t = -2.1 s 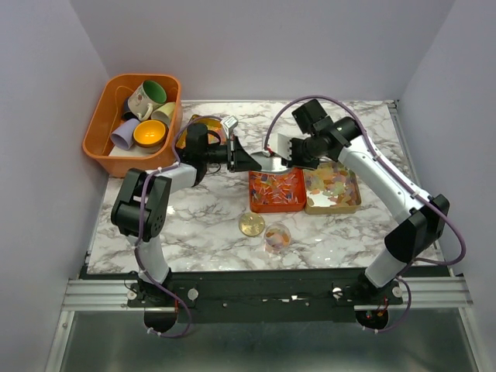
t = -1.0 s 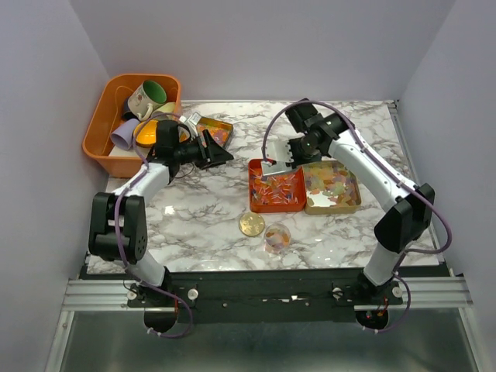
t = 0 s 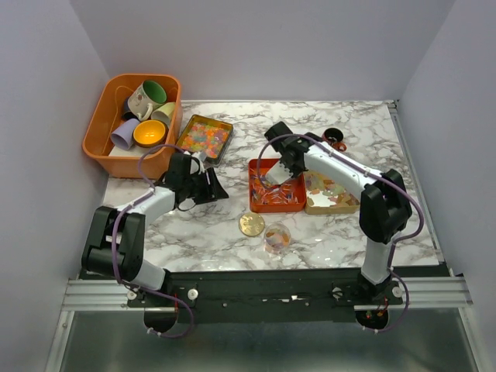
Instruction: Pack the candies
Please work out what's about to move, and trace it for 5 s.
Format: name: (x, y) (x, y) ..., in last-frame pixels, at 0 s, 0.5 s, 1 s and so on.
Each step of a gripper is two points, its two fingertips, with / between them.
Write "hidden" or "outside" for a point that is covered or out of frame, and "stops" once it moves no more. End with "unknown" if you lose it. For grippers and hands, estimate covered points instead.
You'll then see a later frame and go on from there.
metal scoop: (280, 175) (275, 183) (272, 186) (270, 191) (268, 193) (270, 194) (270, 195) (267, 195) (264, 192) (263, 188) (272, 190)
red tray of lollipops: (277, 186) (277, 186) (276, 187) (276, 187) (268, 185) (268, 185) (267, 188) (265, 190) stops
robot's left gripper: (217, 199)/(228, 196) (238, 208)/(240, 207) (246, 207)/(247, 207) (248, 209)/(249, 208) (247, 205)/(248, 205) (248, 205)/(249, 204) (243, 205)/(244, 205) (236, 201)/(239, 201) (227, 195)/(232, 193) (221, 189)/(227, 187) (216, 189)/(223, 187)
robot's right gripper: (310, 152)/(306, 149) (304, 159)/(301, 156) (303, 164)/(300, 161) (295, 175)/(293, 172) (291, 180)/(289, 177) (290, 192)/(289, 188) (288, 201)/(288, 198) (284, 204)/(285, 200) (280, 202)/(281, 199) (279, 201)/(280, 197) (289, 190)/(291, 187)

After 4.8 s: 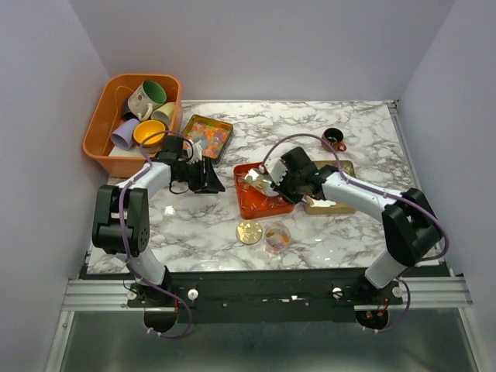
metal scoop: (267, 186) (280, 197) (294, 213) (304, 224) (300, 223) (296, 225) (297, 215) (316, 175) (333, 142) stops
red tray of lollipops: (263, 189) (263, 189) (263, 189) (263, 189) (263, 189) (263, 189) (263, 189) (274, 188) (292, 186) (296, 185) (300, 185)
gold tray of pale gummies: (331, 187) (331, 187) (331, 187) (331, 187) (331, 187) (331, 187) (331, 187) (335, 186) (346, 186) (350, 186) (355, 185)
robot's left gripper: (218, 191)/(225, 189) (214, 184)/(221, 183) (203, 187)/(212, 187) (197, 190)/(208, 190) (195, 192)/(206, 192) (203, 191)/(213, 191) (218, 193)/(228, 194) (234, 188)/(243, 191) (259, 187)/(268, 192) (233, 158)/(248, 166) (214, 143)/(227, 148)
robot's right gripper: (285, 198)/(287, 195) (293, 191)/(295, 187) (319, 220)/(319, 216) (335, 217)/(334, 212) (331, 212)/(329, 208) (332, 205)/(330, 201) (334, 204)/(331, 200) (354, 163)/(356, 158) (359, 156)/(362, 152) (360, 155)/(363, 151) (354, 153)/(357, 150)

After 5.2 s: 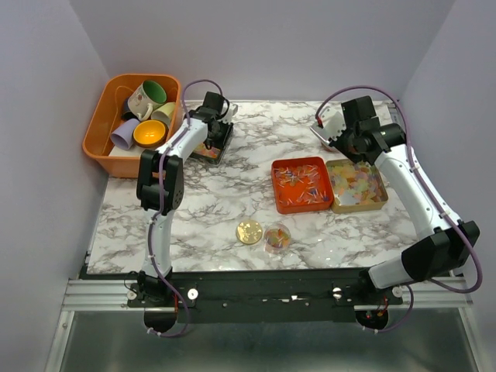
metal scoop: (330, 139) (328, 136) (328, 136) (328, 137) (329, 140) (327, 142) (316, 152) (290, 161) (276, 164) (274, 169) (274, 173)
red tray of lollipops: (301, 184) (301, 184) (301, 184) (302, 184) (305, 184) (315, 183) stops
gold tray of pale gummies: (357, 185) (357, 185) (357, 185) (357, 185) (360, 185) (369, 184) stops
dark tin of colourful star candies: (207, 140) (214, 150) (229, 184) (241, 194) (253, 189) (262, 188) stops
robot's left gripper: (217, 147)/(223, 150) (217, 172)/(217, 172) (221, 216)/(221, 216) (227, 222)/(227, 222) (238, 218)/(238, 218) (249, 206)/(249, 216) (231, 165)/(243, 182) (240, 157)/(248, 157) (248, 157)/(253, 155) (253, 161)/(253, 161) (252, 165)/(252, 165)
robot's right gripper: (353, 153)/(356, 150) (351, 151)/(354, 147) (350, 151)/(353, 148) (350, 152)/(353, 149) (353, 156)/(356, 152) (352, 158)/(355, 154) (340, 168)/(342, 164) (311, 172)/(312, 167) (300, 169)/(301, 165) (296, 170)/(296, 166) (295, 185)/(297, 170)

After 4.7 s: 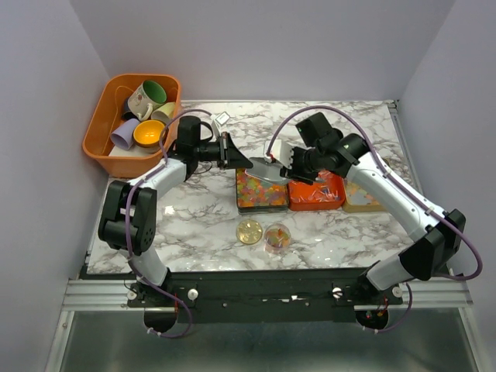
metal scoop: (274, 173) (274, 173) (274, 173) (273, 171) (281, 173) (283, 176) (277, 179) (268, 182) (261, 188) (262, 192) (266, 196)
robot's left gripper: (253, 164)/(253, 164) (252, 165)/(252, 165) (249, 164)/(249, 164) (249, 163)/(249, 163) (235, 166)/(240, 162) (211, 194)/(219, 189) (226, 214)/(234, 212) (232, 213)/(237, 211) (237, 215)/(242, 214) (241, 216)/(244, 215) (241, 216)/(244, 215)
robot's right gripper: (294, 180)/(295, 168) (298, 183)/(300, 169) (302, 188)/(303, 178) (301, 182)/(301, 177) (306, 175)/(306, 169) (308, 154)/(307, 149) (304, 160)/(301, 155) (298, 154)/(294, 150) (289, 163)/(285, 159) (289, 177)/(286, 173) (294, 192)/(292, 188)

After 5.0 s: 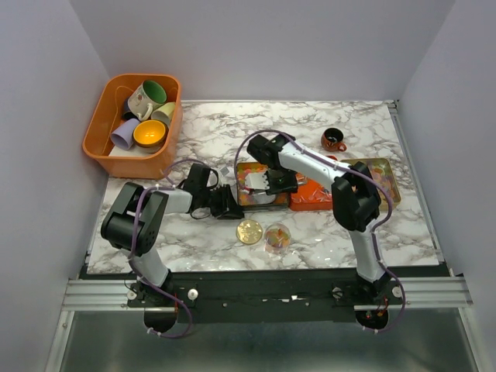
metal scoop: (266, 196) (264, 195) (265, 194) (266, 194) (265, 194) (266, 194) (270, 192) (273, 176) (289, 208) (301, 228) (295, 225)
robot's left gripper: (241, 216)/(244, 215) (238, 214)/(242, 213) (230, 208)/(233, 207) (228, 202)/(232, 201) (229, 203)/(232, 202) (228, 204)/(232, 202) (227, 202)/(231, 201) (224, 188)/(228, 187) (220, 184)/(224, 183) stops
robot's right gripper: (294, 192)/(292, 188) (294, 197)/(293, 192) (291, 197)/(291, 192) (292, 199)/(292, 195) (290, 201)/(290, 197) (291, 200)/(291, 197) (295, 201)/(296, 198) (296, 192)/(298, 189) (322, 218)/(323, 214) (337, 221)/(336, 217) (332, 213)/(330, 209)

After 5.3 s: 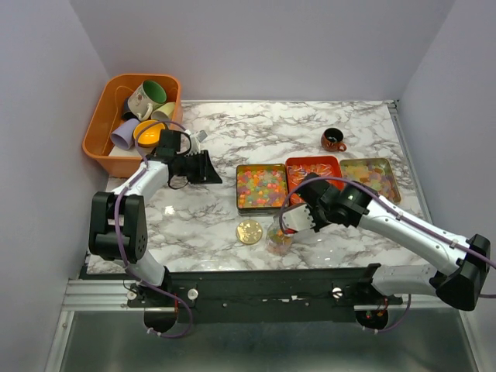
metal scoop: (293, 224) (293, 226) (296, 220) (270, 194) (261, 178) (263, 175) (263, 172) (264, 173) (261, 182) (260, 187) (260, 186)
robot's left gripper: (217, 181)/(221, 180) (218, 178)/(223, 177) (220, 180)/(227, 179) (232, 182)/(235, 183) (239, 179)/(240, 178) (244, 174)/(244, 174) (243, 171)/(243, 171) (244, 175)/(244, 175) (240, 185)/(240, 185) stops
robot's right gripper: (331, 207)/(329, 203) (335, 207)/(333, 203) (336, 206)/(334, 202) (304, 197)/(304, 193) (288, 181)/(288, 177) (290, 183)/(291, 177) (285, 186)/(287, 178) (282, 179)/(285, 167) (291, 186)/(292, 173) (288, 195)/(290, 183) (285, 198)/(286, 190)

